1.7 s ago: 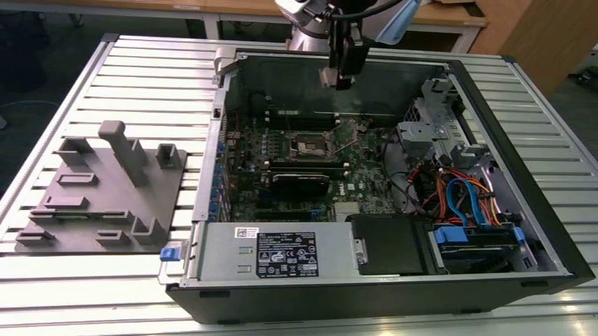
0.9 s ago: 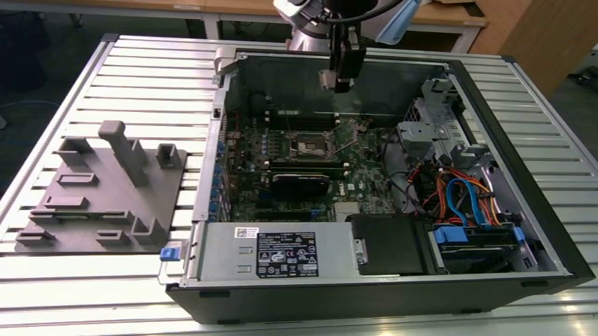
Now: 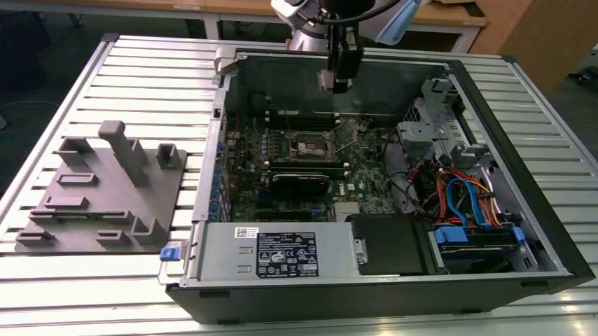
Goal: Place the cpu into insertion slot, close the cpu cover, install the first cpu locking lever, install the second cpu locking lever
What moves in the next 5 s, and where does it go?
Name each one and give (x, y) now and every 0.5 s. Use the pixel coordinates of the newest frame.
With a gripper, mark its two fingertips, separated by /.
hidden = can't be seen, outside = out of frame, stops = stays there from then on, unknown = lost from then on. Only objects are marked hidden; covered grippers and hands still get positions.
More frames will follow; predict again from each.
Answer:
silver square CPU: (331, 80) (330, 80) (330, 81) (329, 83) (328, 87) (326, 91) (325, 92) stops
gripper: (336, 99)/(332, 81) (335, 100)/(331, 81) (335, 100)/(331, 82) (334, 102)/(331, 83) (333, 105)/(329, 87) (331, 109)/(328, 90) (328, 112)/(325, 93) stops

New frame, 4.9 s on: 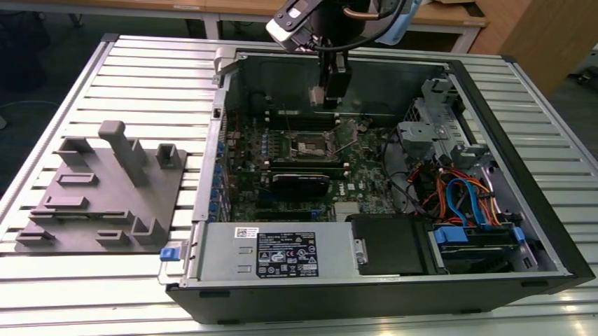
silver square CPU: (323, 95) (323, 95) (323, 96) (322, 98) (321, 102) (321, 106) (321, 109) (320, 114) (320, 118) stops
gripper: (327, 114)/(324, 96) (327, 114)/(324, 96) (327, 114)/(324, 96) (325, 116)/(322, 98) (324, 120)/(321, 101) (325, 123)/(322, 105) (325, 127)/(322, 109) (324, 130)/(321, 112) (323, 134)/(320, 116) stops

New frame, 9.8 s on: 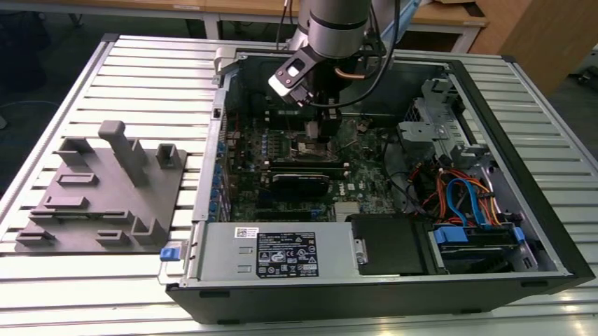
silver square CPU: (317, 130) (316, 132) (315, 135) (313, 138) (312, 141) stops
gripper: (321, 145)/(318, 128) (320, 147)/(318, 130) (319, 150)/(316, 132) (316, 153)/(314, 135) (315, 155)/(313, 138) (314, 157)/(312, 140) stops

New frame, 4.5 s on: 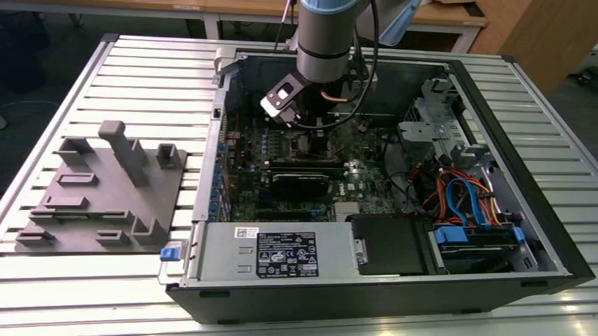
gripper: (312, 158)/(310, 141) (312, 159)/(310, 142) (312, 159)/(310, 142) (312, 159)/(310, 142) (312, 160)/(310, 140) (312, 158)/(310, 139) (313, 155)/(311, 135) (313, 149)/(311, 135) (312, 145)/(311, 138) stops

